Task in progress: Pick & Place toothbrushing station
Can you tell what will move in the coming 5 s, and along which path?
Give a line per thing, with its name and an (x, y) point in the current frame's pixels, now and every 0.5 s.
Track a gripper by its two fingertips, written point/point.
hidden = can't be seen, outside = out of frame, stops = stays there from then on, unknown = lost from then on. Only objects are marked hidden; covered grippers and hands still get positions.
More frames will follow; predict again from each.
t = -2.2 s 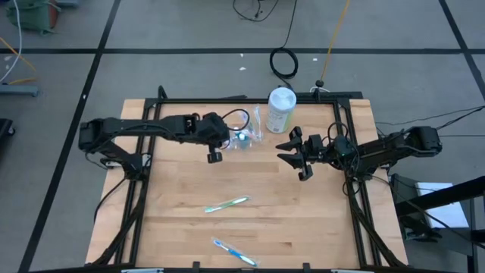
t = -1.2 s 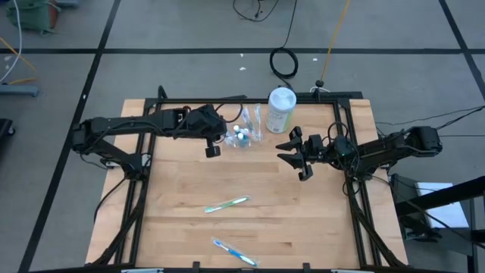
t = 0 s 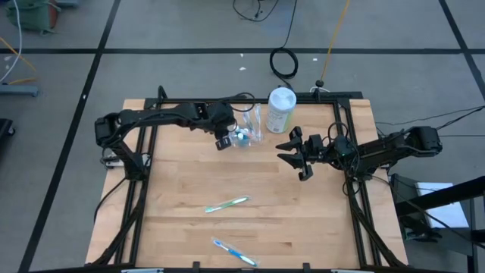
robot's left gripper: (226, 128)/(227, 132) (223, 122)/(225, 129) (210, 116)/(213, 124) (200, 131)/(201, 139) (202, 149)/(202, 156) stops
robot's right gripper: (278, 153)/(276, 147) (278, 153)/(276, 147) (277, 154)/(276, 147) (274, 158)/(272, 151) (237, 182)/(236, 174) (221, 206)/(220, 199) (223, 205)/(222, 199) (226, 208)/(225, 202) (225, 204)/(224, 198) (223, 208)/(221, 202) (223, 205)/(222, 202)

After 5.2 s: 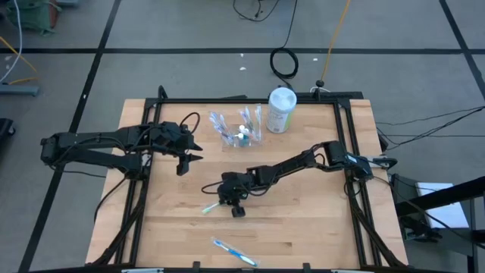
green wrapped toothbrush: (223, 202) (224, 195) (228, 184) (243, 151) (249, 134) (247, 122) (245, 116) (246, 117) (247, 118) (250, 125) (252, 128)
robot's right gripper: (222, 202)/(222, 202) (221, 201)/(221, 201) (228, 185)/(228, 185) (236, 154)/(236, 154) (252, 129)/(252, 129) (242, 120)/(242, 120) (243, 118)/(243, 118) (246, 113)/(246, 113) (246, 117)/(246, 117) (250, 122)/(250, 122) (256, 128)/(256, 128)

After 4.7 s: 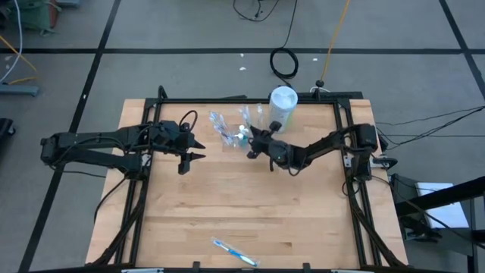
blue wrapped toothbrush: (235, 253) (235, 253) (235, 253) (235, 253) (235, 253) (235, 253) (235, 253) (234, 253) (235, 252) (235, 242) (230, 219)
robot's left gripper: (205, 148)/(205, 156) (205, 148)/(205, 156) (205, 148)/(205, 156) (205, 148)/(205, 156) (205, 148)/(205, 156) (206, 171)/(205, 179) (218, 220)/(214, 228) (223, 237)/(219, 246) (221, 240)/(217, 248) (220, 240)/(220, 241) (218, 210)/(218, 211)
robot's right gripper: (251, 126)/(251, 126) (256, 129)/(256, 129) (258, 132)/(258, 132) (257, 131)/(258, 130) (255, 135)/(259, 131) (253, 143)/(258, 138) (253, 145)/(258, 140) (253, 160)/(257, 154) (253, 166)/(257, 160) (249, 172)/(252, 165) (241, 177)/(242, 171)

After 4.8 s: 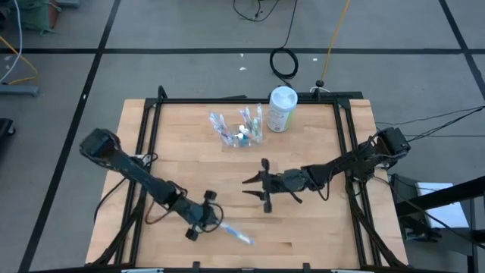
blue wrapped toothbrush: (232, 231) (227, 200) (230, 193) (233, 186) (236, 179) (237, 177) (238, 176) (239, 175) (243, 174) (242, 172) (240, 166)
robot's left gripper: (218, 224)/(218, 226) (215, 193)/(214, 194) (224, 174)/(223, 174) (226, 170)/(225, 171) (227, 170)/(226, 171) (227, 171)/(226, 172) (226, 171)/(226, 172) (227, 168)/(224, 175) (217, 159)/(217, 170) (214, 153)/(215, 166) (226, 156)/(226, 168)
robot's right gripper: (243, 190)/(243, 183) (240, 173)/(240, 167) (240, 171)/(241, 165) (231, 176)/(231, 170) (229, 176)/(229, 172) (229, 174)/(229, 173) (230, 174)/(230, 174) (231, 173)/(231, 172) (235, 172)/(235, 171) (231, 168)/(231, 167) (230, 162)/(230, 161)

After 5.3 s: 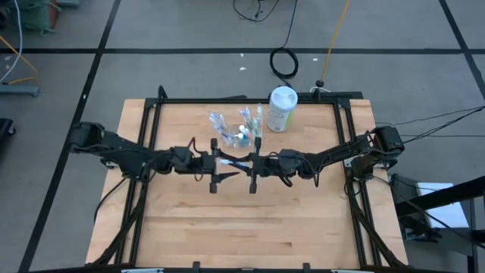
blue wrapped toothbrush: (240, 166) (240, 167) (239, 166) (238, 164) (229, 141) (227, 133) (228, 130) stops
robot's left gripper: (239, 159)/(239, 173) (242, 163)/(242, 171) (242, 166)/(242, 169) (241, 163)/(241, 165) (231, 137)/(232, 139) (229, 126)/(231, 128) (233, 132)/(234, 134) (232, 133)/(233, 135) (228, 131)/(232, 138) (223, 130)/(226, 138) (234, 150)/(234, 154)
robot's right gripper: (230, 162)/(230, 161) (230, 163)/(230, 161) (230, 166)/(230, 162) (235, 162)/(237, 155) (249, 170)/(250, 163) stops

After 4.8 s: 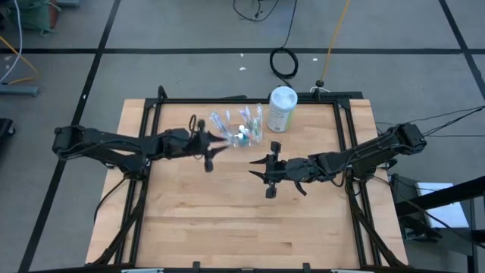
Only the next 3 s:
robot's left gripper: (227, 137)/(228, 144) (237, 139)/(237, 139) (225, 124)/(225, 124) (212, 131)/(213, 131) (197, 146)/(197, 146) (188, 160)/(188, 161) (185, 165)/(185, 165)
robot's right gripper: (250, 170)/(251, 163) (250, 170)/(250, 163) (250, 170)/(251, 163) (261, 170)/(262, 165) (288, 167)/(288, 163) (300, 165)/(300, 161) (305, 170)/(305, 166)

